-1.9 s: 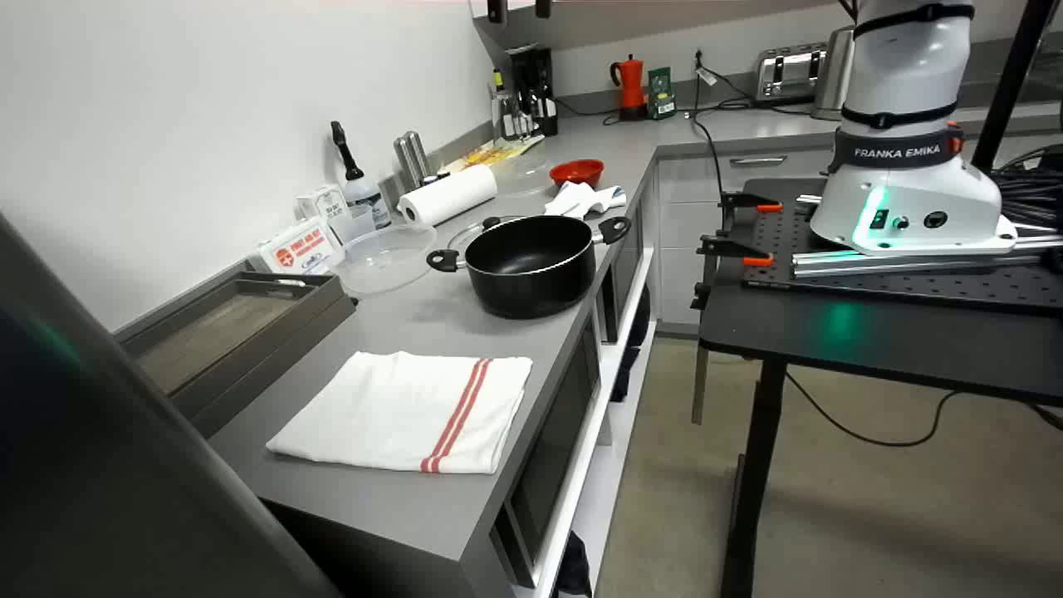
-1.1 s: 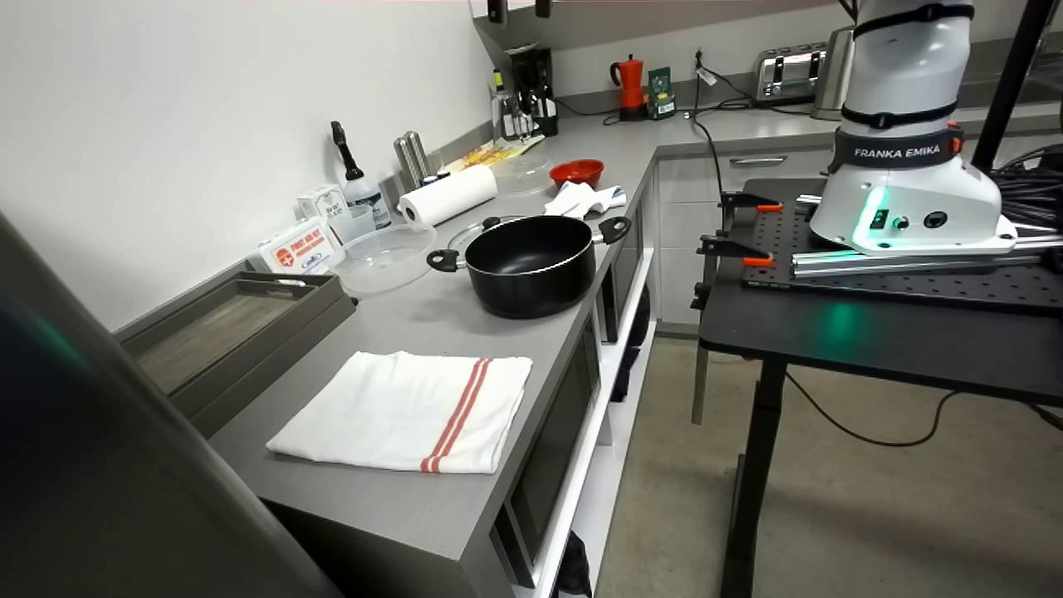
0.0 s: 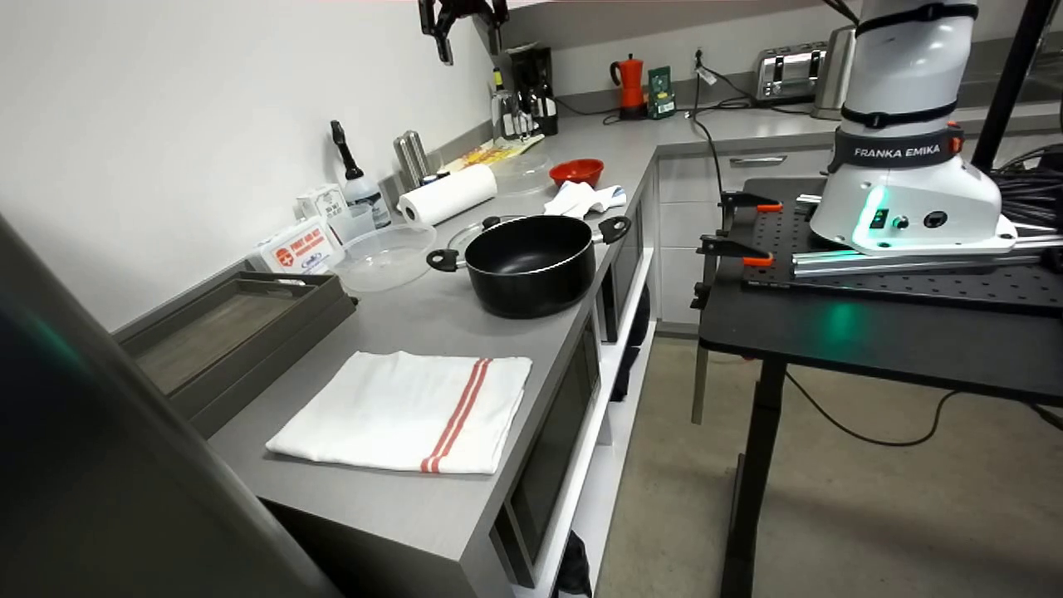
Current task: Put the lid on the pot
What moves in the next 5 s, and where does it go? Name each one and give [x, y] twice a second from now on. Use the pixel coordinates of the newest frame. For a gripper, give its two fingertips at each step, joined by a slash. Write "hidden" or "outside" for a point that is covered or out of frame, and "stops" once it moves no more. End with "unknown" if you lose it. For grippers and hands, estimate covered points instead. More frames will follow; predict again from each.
gripper: [494, 56]/[450, 67] [482, 84]/[440, 92] [483, 115]/[443, 122] [495, 144]/[457, 153] [503, 165]/[468, 175] [501, 186]/[466, 195] [497, 196]/[464, 204] [498, 205]/[464, 213] [501, 212]/[468, 221] [503, 217]/[470, 226] [505, 220]/[472, 229]

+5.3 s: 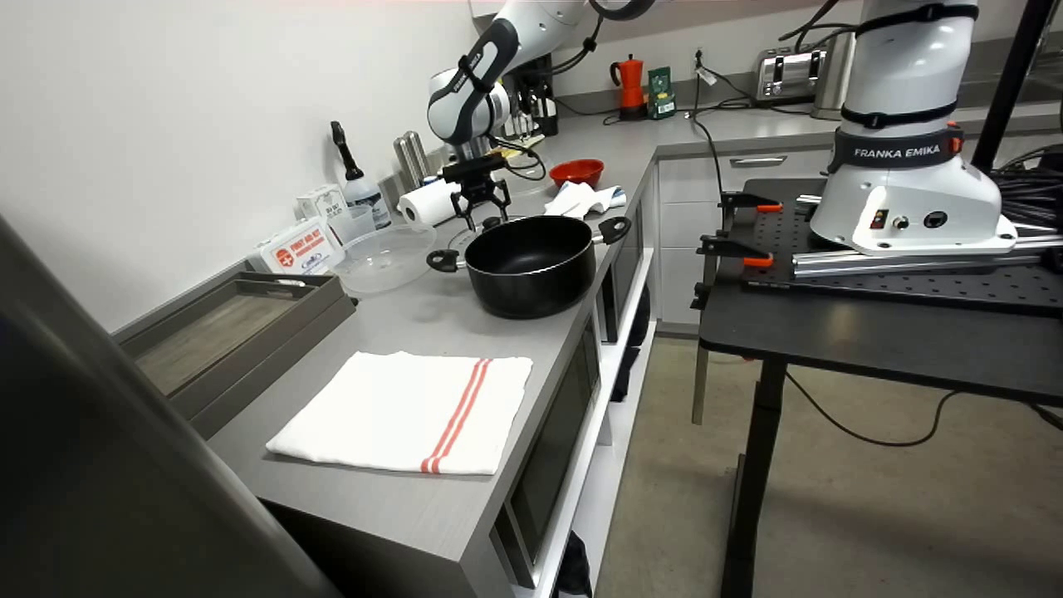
glass lid with black knob: [495, 238] [493, 237] [493, 236] [484, 210] [479, 176] [490, 175] [503, 179] [516, 193] [523, 214] [521, 225] [524, 231]
gripper: [505, 222]/[476, 231] [499, 223]/[482, 228] [500, 221]/[482, 226] [492, 195]/[474, 198] [485, 158]/[466, 161] [493, 143]/[473, 147] [505, 148]/[484, 154] [521, 173]/[501, 181] [525, 192]/[506, 201] [521, 200]/[502, 209] [523, 205]/[504, 214]

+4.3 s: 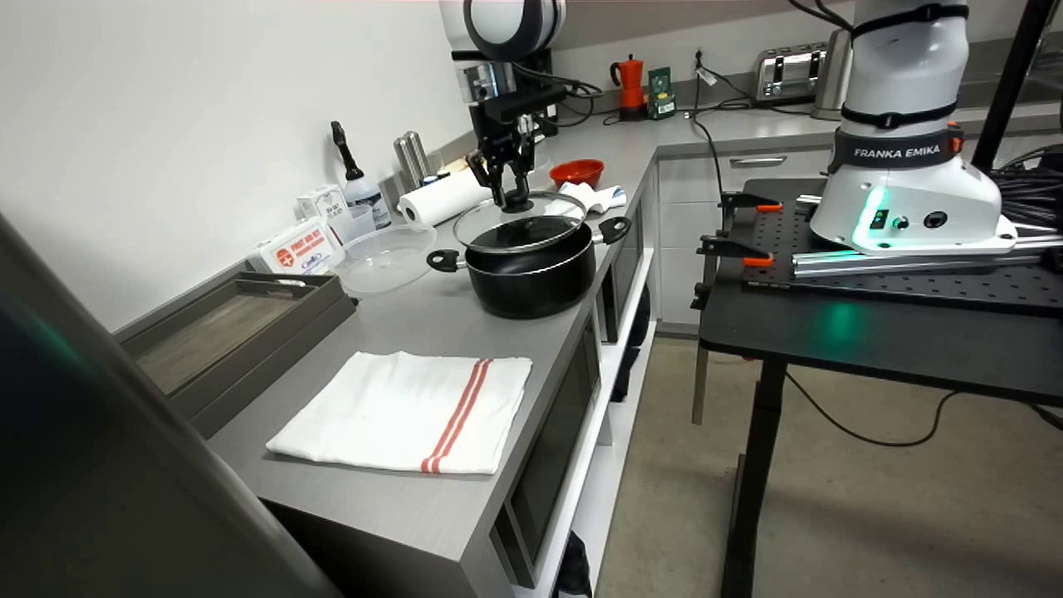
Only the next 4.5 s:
glass lid with black knob: [520, 223] [523, 229] [525, 235] stops
gripper: [521, 199]/[502, 208] [522, 203]/[503, 212] [526, 210]/[508, 220] [525, 215]/[507, 225] [522, 218]/[504, 228] [522, 217]/[504, 227] [522, 217]/[505, 226] [523, 217]/[505, 226] [528, 218]/[510, 228] [532, 219]/[514, 229]

